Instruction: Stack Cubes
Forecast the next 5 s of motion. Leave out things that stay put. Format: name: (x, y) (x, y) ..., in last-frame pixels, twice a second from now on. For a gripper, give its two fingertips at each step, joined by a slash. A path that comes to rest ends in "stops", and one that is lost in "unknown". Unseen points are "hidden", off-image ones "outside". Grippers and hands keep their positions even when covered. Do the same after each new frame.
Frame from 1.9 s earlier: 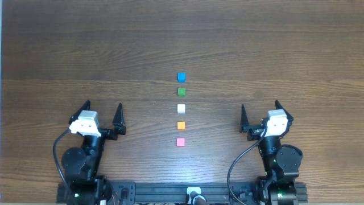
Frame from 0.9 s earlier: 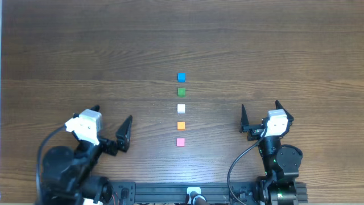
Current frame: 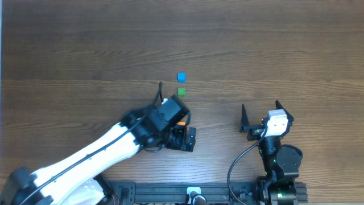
robot's left gripper: (166, 139)/(193, 141) (165, 140)/(191, 137) (166, 141)/(191, 140) (167, 142)/(189, 142) (173, 141)/(181, 141) (175, 140)/(181, 140) (182, 106)/(187, 105) (177, 106)/(183, 106) stops

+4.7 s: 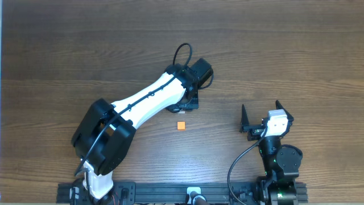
robot's left gripper: (178, 106)/(183, 105) (178, 105)/(183, 105) (178, 106)/(183, 105) (178, 106)/(183, 106) (174, 106)/(187, 106) (165, 112)/(188, 111) (171, 126)/(195, 126) (173, 128)/(191, 128) (173, 128)/(185, 127) (177, 127)/(181, 126) (178, 119)/(183, 118)

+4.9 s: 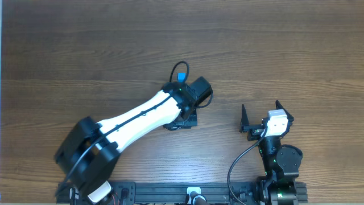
robot's left gripper: (177, 123)/(182, 122) (177, 105)/(182, 104) (178, 105)/(183, 105) (178, 105)/(183, 105) (178, 105)/(183, 105) (171, 105)/(189, 105) (163, 101)/(190, 99) (124, 70)/(155, 66) (111, 54)/(145, 49) (47, 71)/(84, 64) (72, 93)/(104, 93)

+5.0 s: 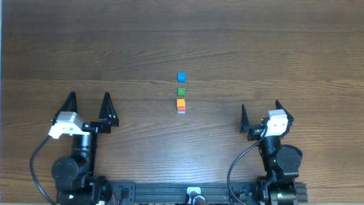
robot's left gripper: (72, 93)/(104, 93) (83, 96)/(114, 100) (92, 101)/(122, 106) stops
robot's right gripper: (244, 105)/(275, 101) (244, 105)/(275, 101) (245, 105)/(275, 101) (244, 105)/(275, 101) (245, 104)/(277, 100) (249, 89)/(282, 85) (226, 62)/(255, 61) (182, 74)/(209, 71) (170, 91)/(195, 88) (173, 91)/(196, 90) (175, 92)/(190, 91)

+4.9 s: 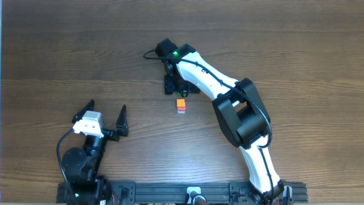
green cube: (181, 92) (181, 92) (181, 92) (180, 87) (178, 88) (179, 99) stops
robot's right gripper: (174, 92)/(192, 91) (177, 92)/(188, 92) (180, 92)/(185, 92) (179, 83)/(182, 82) (176, 87)/(180, 87) (179, 99)/(182, 99) (179, 101)/(183, 101) (180, 100)/(183, 100) (180, 101)/(184, 100) (179, 101)/(185, 100) (175, 101)/(188, 100)

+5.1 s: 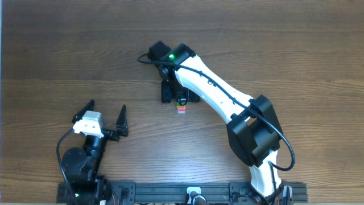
blue cube: hidden (181, 77) (181, 77) (181, 77) (181, 77) (181, 77) (182, 77) (183, 77) (182, 77) (179, 88) (181, 96)
robot's right gripper: (172, 101)/(191, 100) (171, 77)/(195, 76) (173, 78)/(193, 75) (176, 77)/(194, 75) (175, 76)/(191, 76) (178, 76)/(187, 76) (180, 77)/(185, 77) (182, 78)/(185, 78) (184, 70)/(188, 69) (176, 87)/(180, 86) (179, 93)/(182, 93)

